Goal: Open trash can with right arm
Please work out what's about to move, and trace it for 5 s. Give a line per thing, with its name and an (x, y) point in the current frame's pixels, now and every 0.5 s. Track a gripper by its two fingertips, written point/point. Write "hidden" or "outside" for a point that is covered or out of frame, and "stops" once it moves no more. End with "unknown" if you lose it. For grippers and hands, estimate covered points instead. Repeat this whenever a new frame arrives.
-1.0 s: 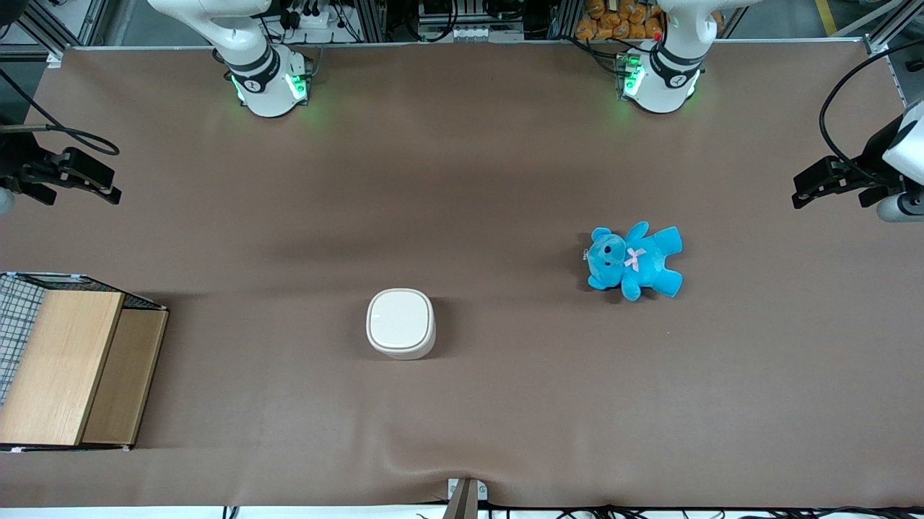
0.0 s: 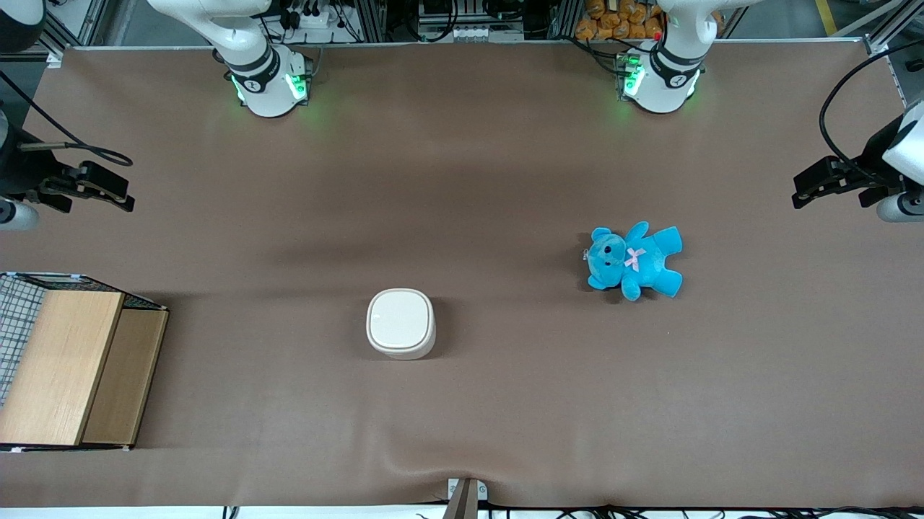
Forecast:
gripper: (74, 209)/(132, 207) (106, 224)/(162, 220) (168, 247)/(201, 245) (234, 267)/(244, 266) (281, 279)/(283, 279) (335, 310)/(335, 310) (371, 327)/(372, 327) (375, 335)/(375, 335) stops

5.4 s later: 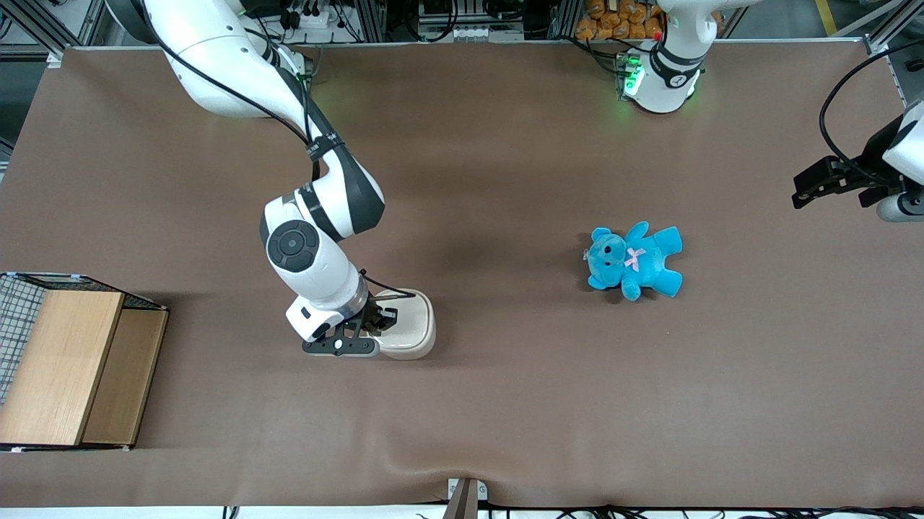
gripper: (378, 332)/(378, 332) (376, 329)/(377, 329) (385, 320)/(386, 320) (395, 297)/(403, 298) (349, 272)/(384, 277) (248, 275)/(292, 279) (177, 228)/(230, 229) (119, 171)/(174, 173) (97, 170)/(155, 171) (92, 174)/(150, 175) (83, 180)/(141, 182)

